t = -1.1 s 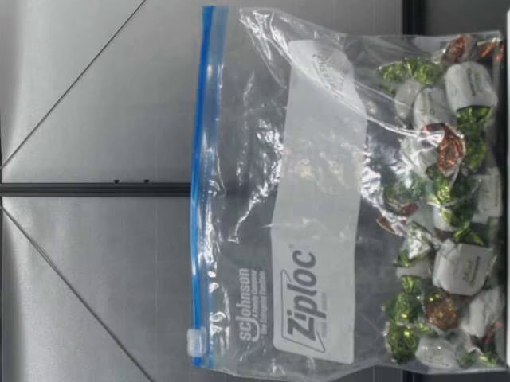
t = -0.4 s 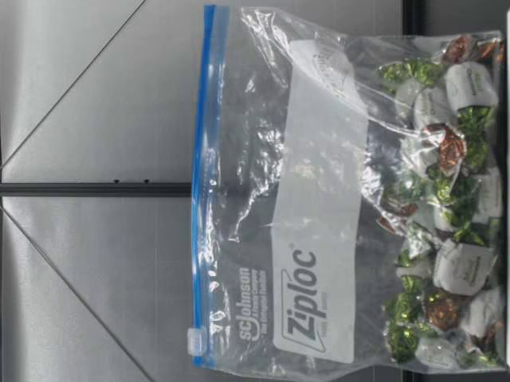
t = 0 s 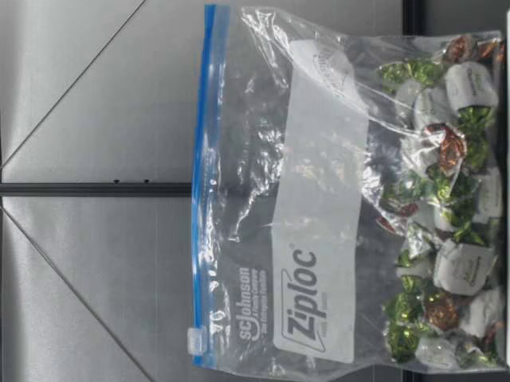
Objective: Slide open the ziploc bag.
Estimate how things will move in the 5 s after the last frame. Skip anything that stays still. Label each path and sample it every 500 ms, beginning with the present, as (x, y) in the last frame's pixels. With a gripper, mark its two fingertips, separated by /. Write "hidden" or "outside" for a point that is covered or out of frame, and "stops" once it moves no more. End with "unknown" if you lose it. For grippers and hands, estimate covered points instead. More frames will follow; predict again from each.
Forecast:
white zipper slider: (197, 341) (197, 341) (197, 341) (196, 341) (196, 341) (196, 329) (198, 268) (201, 203) (204, 130) (207, 57) (209, 14)
robot's right gripper: outside outside/(21, 227) (52, 347)/(103, 315) (118, 371)/(162, 335) (165, 378)/(201, 340) (182, 365)/(198, 349) (191, 294)/(198, 288) (215, 185)/(220, 185) (221, 54)/(226, 60) (212, 3)/(218, 11) unknown

